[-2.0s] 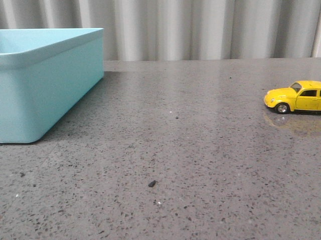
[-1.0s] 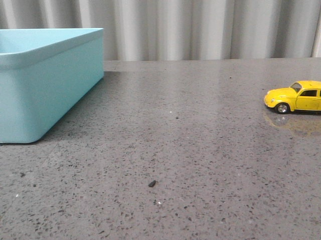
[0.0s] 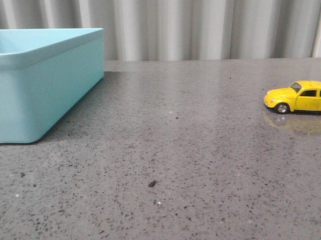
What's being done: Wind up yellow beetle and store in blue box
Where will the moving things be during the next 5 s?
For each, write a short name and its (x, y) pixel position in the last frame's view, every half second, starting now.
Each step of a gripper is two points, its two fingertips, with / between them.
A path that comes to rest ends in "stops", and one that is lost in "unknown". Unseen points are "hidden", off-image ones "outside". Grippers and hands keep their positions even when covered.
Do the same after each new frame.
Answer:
right gripper: outside outside outside outside outside outside outside outside outside (319, 56)/(315, 53) (314, 65)/(309, 62)

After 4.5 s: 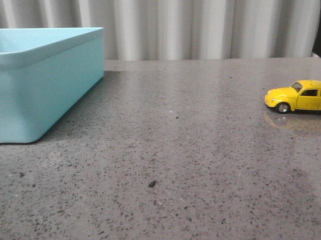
yellow beetle toy car: (298, 97) (296, 97) (294, 97) (295, 97) (303, 98) (318, 99) hidden (250, 96) (138, 95) (115, 95) (115, 95)
right gripper: (319, 56)/(315, 53) (314, 65)/(309, 62) (308, 75)/(304, 72) (306, 83)/(302, 80) (318, 82)/(316, 79) outside outside outside outside outside outside

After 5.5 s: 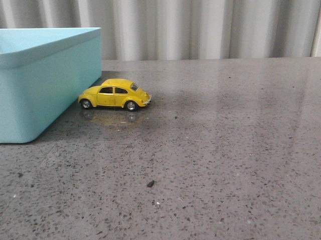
yellow beetle toy car: (115, 95) (115, 95) (115, 95) (115, 95) (120, 86) (130, 62) (140, 38) (107, 26) (46, 20) hidden hidden
left gripper: outside (109, 40)/(112, 33) (120, 74)/(122, 67) (111, 86)/(117, 63) (117, 89)/(123, 69) (129, 66)/(132, 49) (141, 42)/(140, 30) (110, 28)/(108, 18) (51, 20)/(48, 12) (14, 64)/(15, 56) (15, 80)/(17, 70)

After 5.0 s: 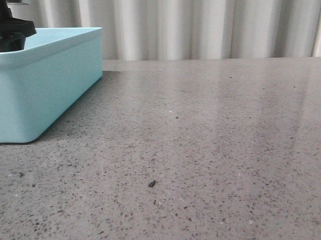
left gripper: (15, 80)/(17, 70) (25, 66)/(24, 52) outside outside outside outside outside outside outside outside outside

